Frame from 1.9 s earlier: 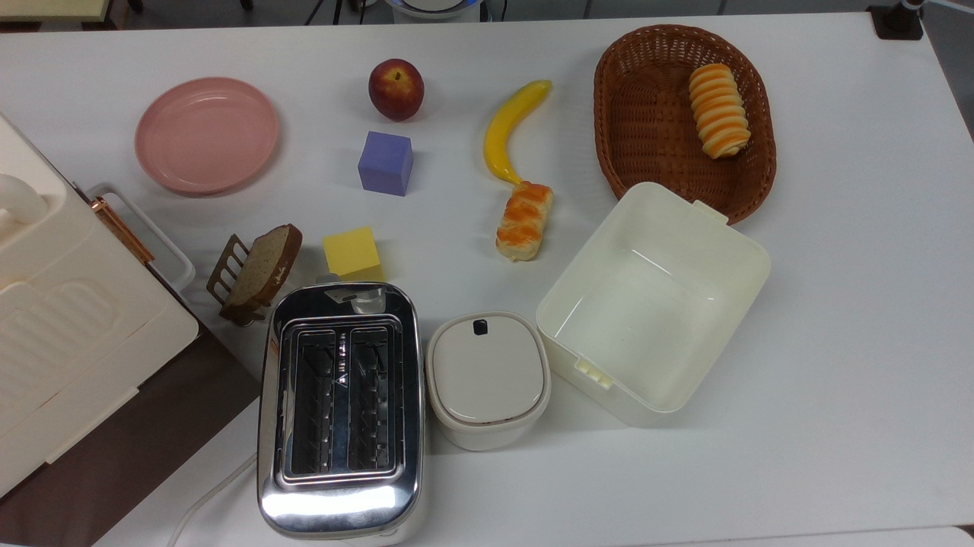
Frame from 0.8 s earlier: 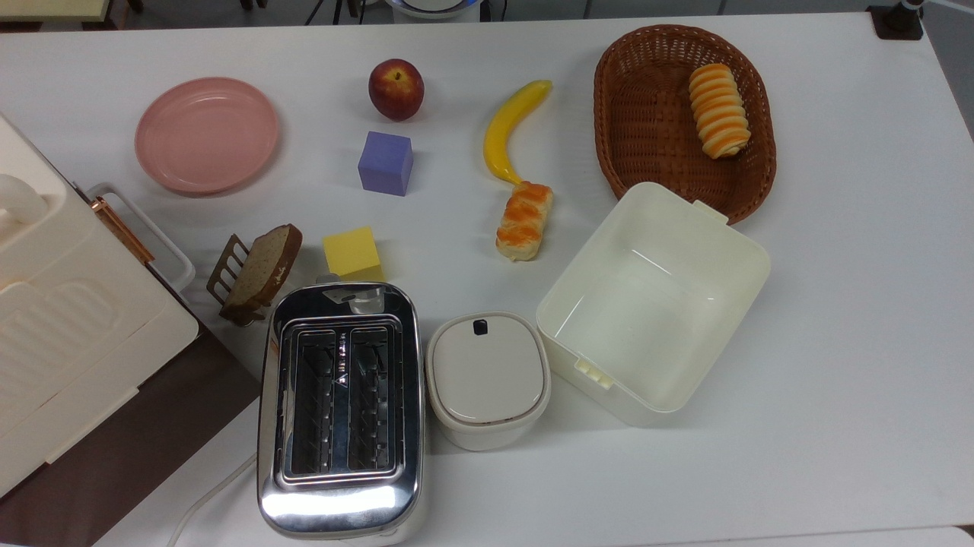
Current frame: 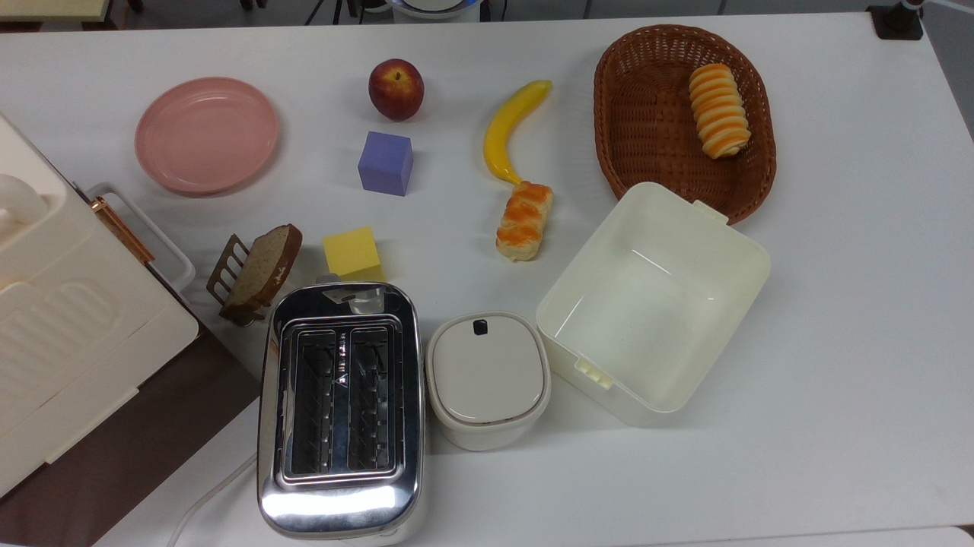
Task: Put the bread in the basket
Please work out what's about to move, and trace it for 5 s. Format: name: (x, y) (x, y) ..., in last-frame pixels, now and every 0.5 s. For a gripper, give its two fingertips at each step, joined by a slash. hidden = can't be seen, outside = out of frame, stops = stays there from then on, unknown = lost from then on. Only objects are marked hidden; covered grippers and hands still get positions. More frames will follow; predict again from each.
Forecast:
black two-finger gripper: outside outside outside outside (280, 0)/(368, 15) (285, 12)/(373, 25) (315, 54)/(401, 71) (351, 101)/(428, 125) (380, 133)/(449, 163) (444, 145)/(514, 167) (461, 172)/(529, 192)

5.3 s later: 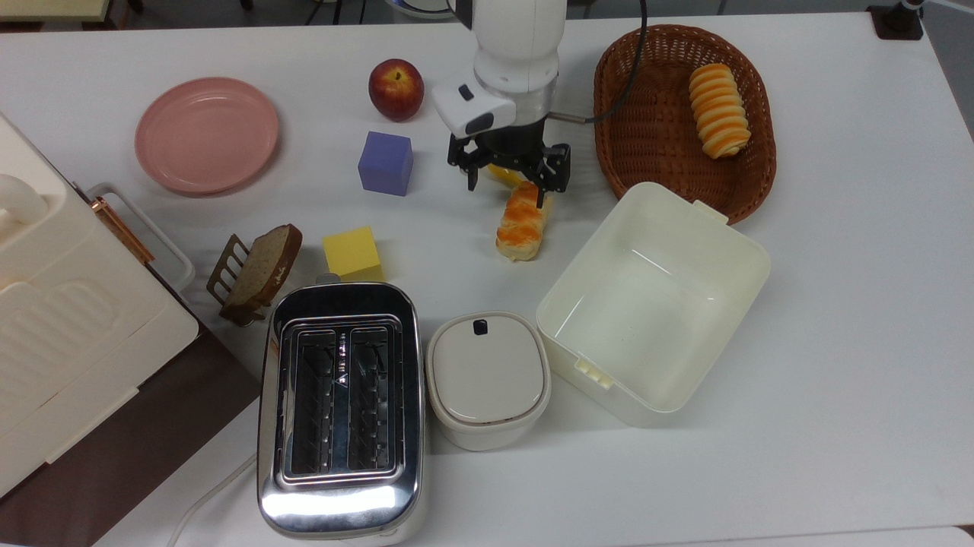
golden glazed bread roll: (524, 222) (524, 222) (524, 222) (524, 222) (514, 222) (482, 193) (525, 122) (600, 100) (641, 96) (646, 112) (659, 141)
black two-finger gripper: (472, 188)/(539, 207) (481, 199)/(549, 216) (488, 206)/(556, 221) (487, 214)/(551, 228) (501, 222)/(525, 227) (471, 191)/(497, 196) (510, 120)/(537, 123) (588, 100)/(613, 102) (629, 97)/(657, 97) (630, 101)/(671, 104) (609, 100)/(677, 112)

